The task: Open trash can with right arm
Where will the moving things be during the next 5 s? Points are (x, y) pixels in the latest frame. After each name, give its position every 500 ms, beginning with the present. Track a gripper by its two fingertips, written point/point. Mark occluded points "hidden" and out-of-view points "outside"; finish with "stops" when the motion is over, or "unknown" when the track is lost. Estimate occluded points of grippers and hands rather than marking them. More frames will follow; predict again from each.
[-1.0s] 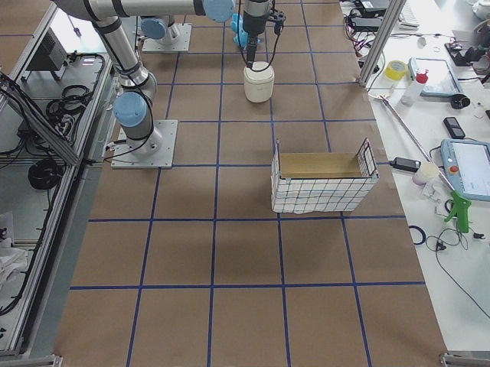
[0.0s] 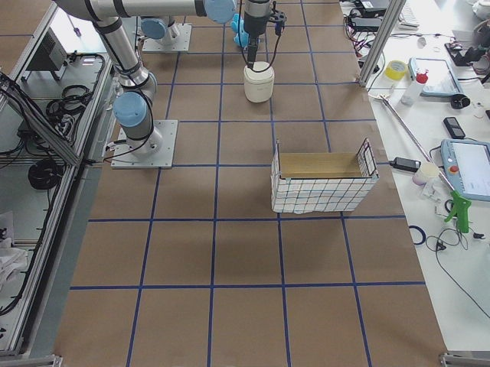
black robot gripper: (250, 67)/(252, 67) (250, 67)/(252, 67) (250, 67)/(252, 67) (250, 67)/(252, 67) (250, 67)/(252, 67) (250, 67)/(252, 67) (251, 66)/(254, 66) (254, 66)/(256, 66) (257, 64)/(259, 64) (263, 62)/(265, 62) (262, 67)/(264, 67)

